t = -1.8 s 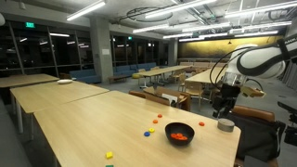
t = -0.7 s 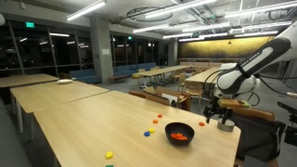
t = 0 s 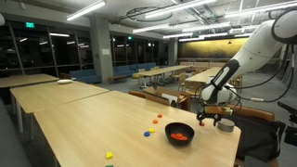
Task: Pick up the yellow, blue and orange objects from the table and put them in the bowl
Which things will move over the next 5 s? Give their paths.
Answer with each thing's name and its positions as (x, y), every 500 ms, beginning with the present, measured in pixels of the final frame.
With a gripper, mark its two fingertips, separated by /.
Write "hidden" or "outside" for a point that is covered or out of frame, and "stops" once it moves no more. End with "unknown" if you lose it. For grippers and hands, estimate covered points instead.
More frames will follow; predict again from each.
orange ring: (201, 124) (201, 124) (201, 124) (201, 124) (201, 124) (201, 124) (200, 123) (198, 122) (195, 121) (185, 121) (174, 120)
gripper: (214, 126)/(201, 125) (208, 124)/(196, 123) (206, 123)/(194, 122) (206, 124)/(194, 122) (206, 124)/(194, 124) (207, 124)/(195, 124) (206, 124)/(195, 124) (202, 124)/(197, 124) (198, 120)/(193, 120) (185, 113)/(180, 114) (176, 119)/(171, 120)

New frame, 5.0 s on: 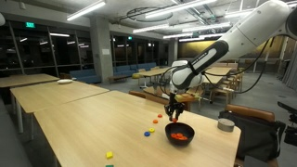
orange ring: (174, 120) (176, 126) (177, 131) (178, 136) (174, 136) (169, 138) (167, 139) stops
black bowl: (180, 134) (180, 134) (180, 134) (179, 134) (175, 135) (170, 137) (168, 138) stops
gripper: (176, 119)/(171, 120) (180, 125)/(175, 127) (181, 132)/(176, 134) (181, 132)/(172, 137) (175, 132)/(165, 138) (170, 135)/(159, 142) (167, 134)/(157, 141) (173, 120)/(162, 125) (191, 116)/(179, 119) (200, 121)/(187, 123) (194, 124)/(182, 124)

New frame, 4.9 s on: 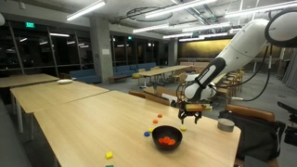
yellow ring: (183, 128) (183, 128) (183, 128) (183, 128) (183, 128) (181, 128) (180, 127) (176, 122) (170, 120) (167, 126) (169, 134)
gripper: (195, 123)/(183, 124) (190, 124)/(178, 125) (187, 127)/(175, 127) (185, 128)/(174, 128) (186, 129)/(174, 129) (183, 129)/(177, 129) (183, 129)/(177, 129) (179, 120)/(174, 121) (172, 118)/(166, 120) (169, 124)/(164, 126) (172, 129)/(164, 131)

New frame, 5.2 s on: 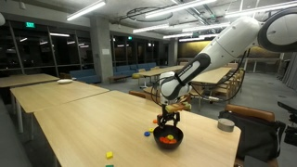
orange ring: (166, 140) (169, 136) stops
black bowl: (168, 137) (173, 135) stops
yellow ring: (170, 137) (176, 136) stops
gripper: (175, 129)/(164, 132) (183, 128)/(172, 133) (184, 123)/(172, 128) (174, 108)/(163, 114) (166, 109)/(156, 115) (162, 115)/(154, 120) (156, 118)/(148, 124) (154, 126)/(145, 131) (152, 128)/(145, 135) (150, 128)/(148, 136) (147, 129)/(149, 138)

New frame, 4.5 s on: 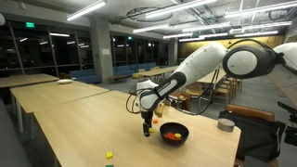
blue ring: (147, 134) (147, 134) (147, 134) (147, 134) (147, 134) (147, 134) (147, 134) (149, 130) (158, 125) (167, 127) (171, 132)
gripper: (150, 128)/(148, 136) (147, 129)/(149, 138) (147, 130)/(149, 139) (147, 130)/(150, 139) (146, 129)/(150, 138) (147, 131)/(150, 138) (147, 133)/(149, 137) (148, 128)/(150, 132) (158, 123)/(159, 127) (169, 125)/(170, 129) (171, 123)/(173, 130)

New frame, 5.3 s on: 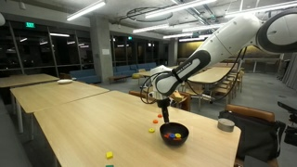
gripper: (166, 119)/(168, 126) (160, 116)/(160, 124) (159, 121)/(156, 128) (156, 122)/(153, 129) (155, 124)/(151, 130) (154, 125)/(150, 131) (154, 125)/(148, 132) (154, 127)/(148, 133) (154, 127)/(149, 134) (155, 126)/(149, 132) (154, 129)/(150, 133)

